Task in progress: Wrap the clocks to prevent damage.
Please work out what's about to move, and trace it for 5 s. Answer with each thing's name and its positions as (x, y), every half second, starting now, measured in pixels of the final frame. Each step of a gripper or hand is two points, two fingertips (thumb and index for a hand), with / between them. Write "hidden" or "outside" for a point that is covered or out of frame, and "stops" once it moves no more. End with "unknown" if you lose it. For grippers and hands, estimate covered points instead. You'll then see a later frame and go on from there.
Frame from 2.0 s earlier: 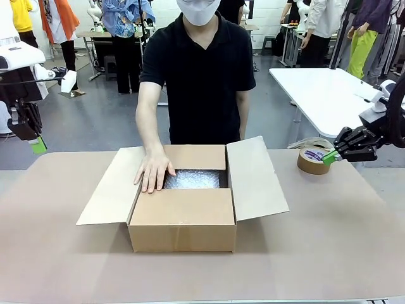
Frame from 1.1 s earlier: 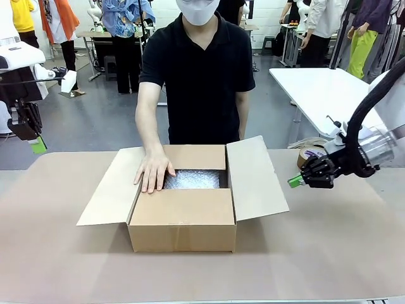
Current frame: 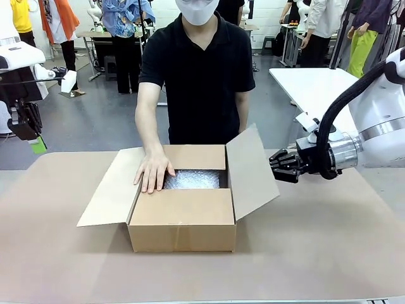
hand on the left: (174, 175)/(159, 190) (174, 175)/(159, 190) (174, 176)/(159, 191) (174, 176)/(160, 191) (175, 168)/(161, 182) (176, 136)/(167, 146) outside outside outside outside outside
robot's left gripper: (42, 151)/(42, 151) (42, 151)/(42, 151) (42, 151)/(42, 151) (42, 151)/(42, 151) (42, 151)/(42, 151) (42, 151)/(42, 151) (42, 151)/(42, 151) (48, 149)/(48, 149) (60, 146)/(60, 146) (66, 155)/(66, 155) (67, 153)/(67, 152)
robot's right gripper: (255, 174)/(255, 174) (235, 174)/(235, 174) (223, 176)/(223, 176) (220, 182)/(220, 182) stops

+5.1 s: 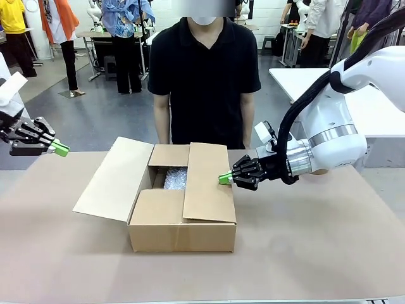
brown packing tape roll: (314, 160) (314, 160) (314, 160) (314, 160) (314, 160) (314, 160) (314, 160) (314, 160) (314, 160) (298, 152) (227, 116)
hand on the left: outside outside outside outside outside outside outside outside outside (188, 142)/(184, 152) (211, 108)/(210, 127)
hand on the right: outside outside outside outside outside outside outside (249, 154)/(256, 160) (302, 148)/(313, 153) (292, 145)/(302, 150) (238, 106)/(242, 120)
robot's left gripper: (68, 153)/(68, 153) (75, 170)/(75, 170) (87, 191)/(87, 191) (106, 188)/(106, 188) (130, 186)/(130, 185) (142, 182)/(142, 182) (148, 183)/(148, 183) (150, 186)/(150, 186) stops

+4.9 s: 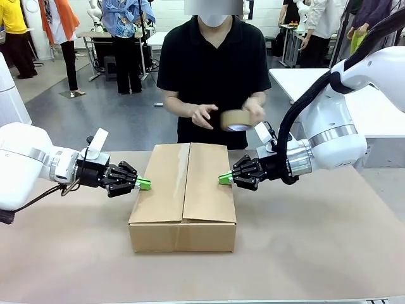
brown packing tape roll: (237, 120) (196, 106) (192, 115) (192, 124) (190, 148) (188, 156) (186, 164) (185, 169) (184, 170) (184, 171) (184, 166)
hand on the left: (217, 108)/(212, 129) (189, 107)/(200, 120) (183, 101)/(184, 106) (185, 106)/(185, 108) (186, 129)/(188, 130) (188, 175)/(187, 181) (185, 210)/(185, 216) (186, 222)/(185, 230) (188, 221)/(186, 232) (191, 219)/(188, 235) (195, 216)/(189, 235)
hand on the right: (247, 113)/(252, 125) (207, 89)/(208, 106) (196, 101)/(196, 108) (193, 105)/(196, 113) (195, 130)/(199, 144) (185, 136)/(193, 148) (184, 151)/(178, 153) (184, 156)/(171, 156) (184, 153)/(171, 157) (184, 150)/(171, 158) (181, 144)/(173, 160)

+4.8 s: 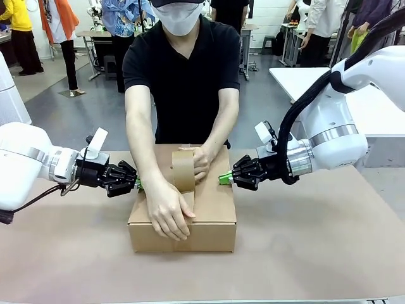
brown packing tape roll: (184, 172) (186, 157) (188, 143) (189, 135) (191, 132) (191, 132) (192, 136) (191, 140) stops
hand on the left: (194, 216)/(189, 235) (196, 215)/(189, 236) (197, 214)/(189, 236) (197, 212)/(189, 236) (198, 213)/(188, 237) (199, 215)/(188, 237) (199, 217)/(189, 237) (202, 199)/(198, 221) (198, 146)/(205, 157) (196, 145)/(202, 151) (196, 145)/(202, 151)
hand on the right: (179, 149)/(172, 167) (183, 136)/(175, 151) (186, 125)/(179, 136) (188, 117)/(188, 126) (189, 119)/(187, 123) (190, 127)/(180, 125) (191, 133)/(181, 130) (190, 138)/(181, 134) (190, 138)/(181, 134) (188, 132)/(181, 130) (186, 133)/(181, 131)

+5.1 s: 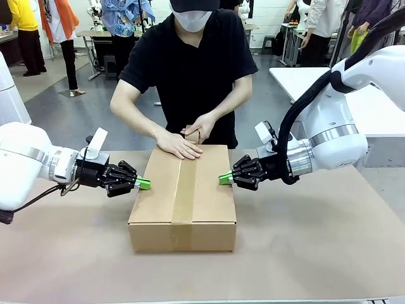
brown packing tape roll: (192, 142) (192, 143) (193, 144) (193, 144) (193, 143) (194, 143) (195, 143) (197, 143) (197, 143) (199, 144) (224, 136)
hand on the left: (196, 145)/(202, 151) (196, 145)/(202, 151) (196, 145)/(202, 151) (196, 145)/(202, 151) (198, 142)/(205, 148) (199, 140)/(208, 144) (203, 138)/(217, 145) (202, 136)/(219, 143) (199, 135)/(216, 143) (200, 136)/(216, 144) (205, 134)/(210, 145)
hand on the right: (185, 134)/(181, 132) (185, 136)/(182, 134) (189, 139)/(183, 135) (193, 142)/(185, 135) (197, 142)/(191, 137) (202, 142)/(197, 139) (204, 141)/(198, 137) (207, 140)/(200, 137) (201, 135)/(204, 138) (204, 140)/(194, 130) (230, 135)/(223, 131)

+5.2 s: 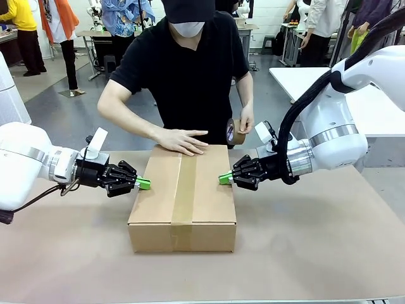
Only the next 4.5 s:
cardboard box: (183, 198) (183, 198) (183, 198) (183, 198) (183, 198) (183, 198) (183, 197) (183, 195) (189, 168) (206, 146)
brown packing tape roll: (235, 132) (261, 130) hidden (330, 159) stops
hand on the left: (207, 132)/(208, 145) (198, 140)/(205, 146) (188, 140)/(180, 143) (171, 149)/(167, 157) outside outside (161, 135)/(155, 141) (159, 140)/(148, 155) (164, 122)/(152, 138) (174, 107)/(162, 122)
hand on the right: (242, 131)/(239, 133) (263, 122)/(267, 127) (305, 150)/(315, 154) (290, 131)/(300, 139) outside outside (230, 130)/(234, 138) (221, 139)/(232, 158) (219, 123)/(231, 140) (226, 110)/(238, 123)
robot's left gripper: (150, 186)/(150, 186) (150, 186)/(150, 186) (150, 186)/(150, 186) (146, 179)/(146, 179) (106, 146)/(106, 146) (79, 137)/(79, 137) (83, 139)/(83, 139) (82, 139)/(82, 138) (78, 141)/(80, 132) (72, 147)/(80, 129)
robot's right gripper: (219, 181)/(219, 181) (219, 181)/(219, 181) (219, 181)/(219, 181) (224, 174)/(224, 174) (275, 139)/(275, 139) (296, 136)/(296, 137) (296, 134)/(296, 134) (296, 132)/(296, 135) (307, 128)/(309, 142) (309, 131)/(313, 147)

